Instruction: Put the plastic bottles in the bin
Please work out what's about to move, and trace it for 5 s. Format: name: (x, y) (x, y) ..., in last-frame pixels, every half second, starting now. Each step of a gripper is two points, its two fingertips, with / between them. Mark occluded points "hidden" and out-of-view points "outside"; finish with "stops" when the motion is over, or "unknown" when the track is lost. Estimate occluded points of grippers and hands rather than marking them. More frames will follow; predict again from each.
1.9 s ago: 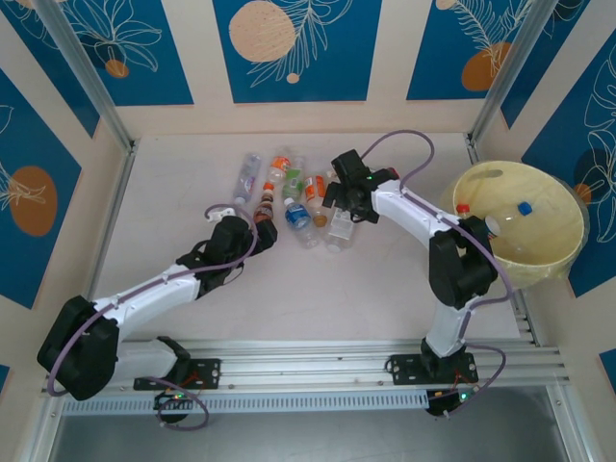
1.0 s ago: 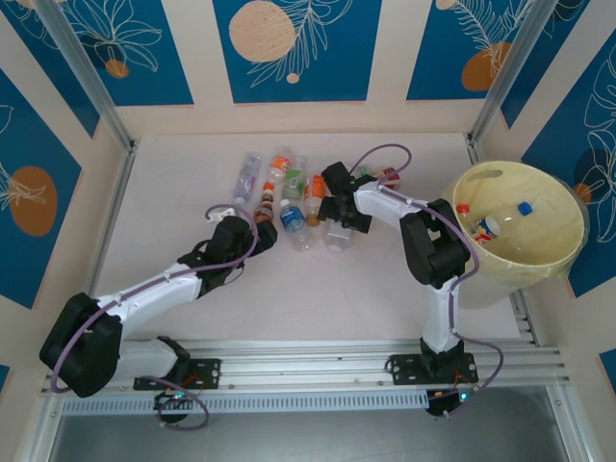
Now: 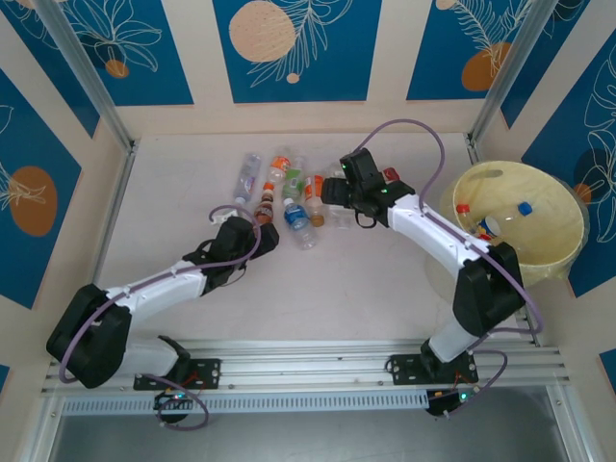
clear square bottle with white label: (339, 195) (349, 180) (386, 171) (457, 168) (539, 182) (555, 209) (525, 236) hidden hidden hidden hidden
robot's left gripper: (242, 245)/(270, 232) (243, 245)/(271, 232) (242, 241)/(270, 228) (246, 244)/(274, 231) (249, 240)/(276, 227) (255, 239)/(282, 226) (258, 238)/(285, 225) (257, 238)/(285, 226) (249, 225)/(280, 219) (250, 226)/(276, 227) (257, 229)/(274, 230)
robot's right gripper: (329, 191)/(356, 193) (335, 175)/(364, 172) (362, 172)/(393, 164) (435, 162)/(472, 162) (516, 174)/(554, 191) (532, 199)/(571, 228) (531, 200)/(570, 234) (504, 189)/(545, 217) (467, 179)/(506, 194) (454, 180)/(492, 191) (411, 183)/(442, 183)

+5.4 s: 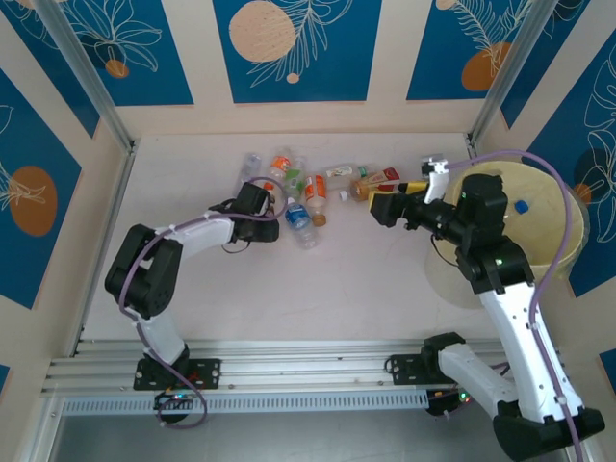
brown coffee bottle: (264, 214) (284, 200) (315, 195) (339, 198) (340, 197) (351, 195) (395, 190) (450, 186) (507, 188) hidden (500, 234)
robot's left gripper: (256, 231)/(272, 231) (263, 221)/(278, 222) (308, 215)/(319, 221) (331, 218)/(340, 227) (333, 217)/(342, 226) (323, 211)/(344, 228) (296, 209)/(324, 220) (294, 211)/(323, 220) (294, 213)/(322, 222) (297, 208)/(326, 216) (297, 210)/(326, 217)
robot's right gripper: (372, 193)/(400, 185) (352, 188)/(382, 185) (341, 181)/(364, 178) (330, 181)/(354, 184) (340, 176)/(349, 178) (350, 173)/(359, 174) (400, 165)/(412, 166) (454, 165)/(469, 166) (527, 161)/(544, 168) (550, 192)/(566, 201) (553, 203)/(597, 230)

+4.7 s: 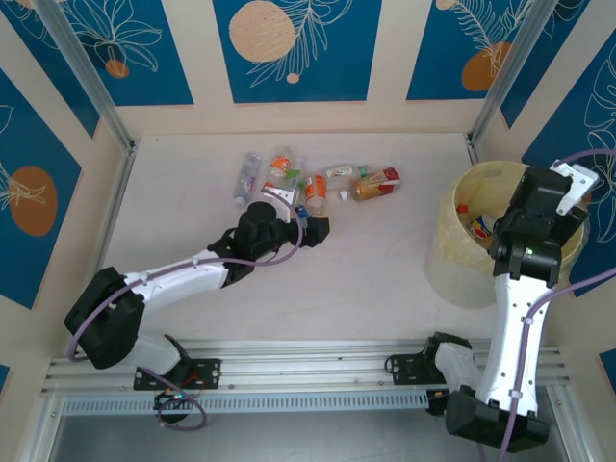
brown coffee bottle: hidden (500, 234) (494, 229) (482, 225) (481, 225) hidden (488, 226) stops
water bottle with blue label: (301, 224) (301, 224) (301, 224) (301, 224) (301, 224) (301, 224) (301, 224) (302, 225) (302, 226) (302, 227) (314, 214)
robot's left gripper: (298, 209)/(326, 217) (298, 209)/(326, 217) (298, 211)/(326, 218) (301, 212)/(329, 218) (293, 211)/(322, 215) (250, 206)/(281, 202) (245, 205)/(276, 200) (277, 219)/(307, 211) (291, 235)/(317, 227) (297, 240)/(314, 236) (305, 231)/(320, 234)
robot's right gripper: (561, 201)/(577, 210) (542, 195)/(587, 222) (483, 182)/(524, 201) (490, 173)/(530, 195) (467, 174)/(507, 193) (391, 158)/(427, 163) (353, 180)/(386, 183) (355, 179)/(388, 182) (355, 180)/(389, 183) (354, 182)/(388, 185) (351, 186)/(385, 189)

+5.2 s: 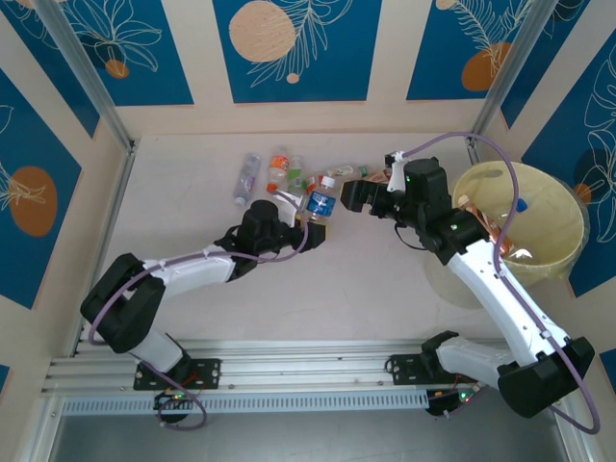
water bottle with blue label: (320, 207) (333, 211) (338, 213) (343, 212) (446, 167) (470, 206) (477, 225) (472, 228) hidden hidden hidden
robot's left gripper: (314, 221)/(327, 228) (329, 226)/(339, 236) (332, 227)/(342, 238) (328, 223)/(347, 242) (317, 216)/(339, 236) (316, 219)/(339, 237) (316, 219)/(339, 236) (314, 219)/(339, 234) (293, 214)/(322, 222) (246, 212)/(277, 205) (220, 202)/(251, 198)
robot's right gripper: (346, 189)/(377, 192) (337, 187)/(358, 194) (339, 185)/(351, 189) (346, 186)/(352, 187) (462, 140)/(473, 141) (530, 159)/(542, 164) (470, 214)/(479, 218) (463, 206)/(484, 217) (464, 177)/(498, 195) (379, 188)/(407, 179) (375, 187)/(410, 182)

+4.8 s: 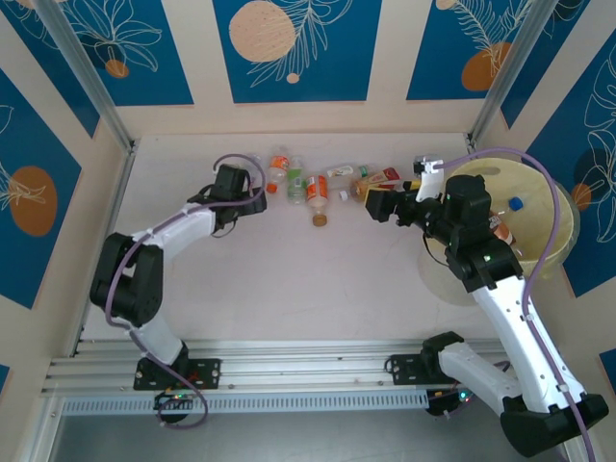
clear bottle with purple label: (247, 179) (248, 179) (248, 179) (250, 180) (261, 178) (271, 177) (323, 188) (353, 195) (425, 191) (488, 185) hidden
robot's left gripper: (225, 204)/(257, 198) (227, 195)/(257, 193) (233, 196)/(258, 195) (238, 199)/(254, 198) (238, 205)/(253, 204) (265, 203)/(278, 203) (324, 217)/(330, 224) (342, 220)/(346, 230) (338, 212)/(350, 230) (328, 209)/(346, 226) (330, 212)/(348, 226)
robot's right gripper: (370, 189)/(404, 183) (379, 187)/(415, 183) (381, 191)/(417, 187) (381, 193)/(417, 189) (381, 193)/(417, 189) (363, 186)/(394, 190) (343, 181)/(367, 185) (344, 180)/(356, 181) (396, 170)/(410, 169) (508, 170)/(532, 176) (566, 190)/(587, 200)

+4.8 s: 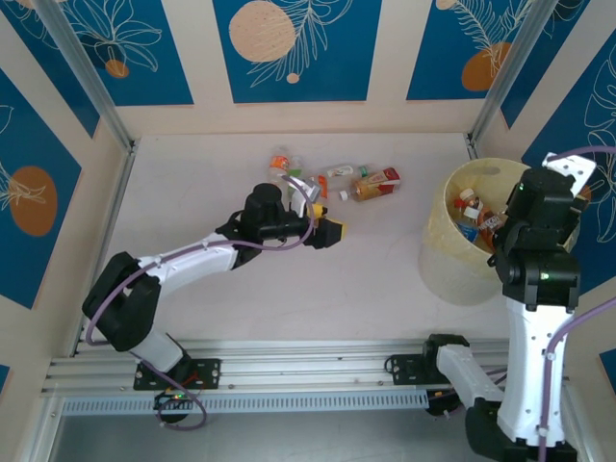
robot's left gripper: (328, 212)/(346, 227) (331, 211)/(350, 225) (332, 211)/(351, 224) (331, 213)/(351, 224) (315, 209)/(339, 217) (276, 203)/(305, 203) (256, 201)/(286, 196) (256, 196)/(286, 192) (263, 189)/(292, 188) (257, 187)/(286, 186) (256, 185)/(278, 184)
robot's right gripper: (550, 186)/(572, 195) (541, 189)/(563, 198) (503, 179)/(551, 194) (488, 181)/(535, 194) (461, 176)/(507, 190) (389, 173)/(430, 177) (338, 186)/(375, 183) (339, 189)/(376, 186) (349, 191)/(387, 188) stops

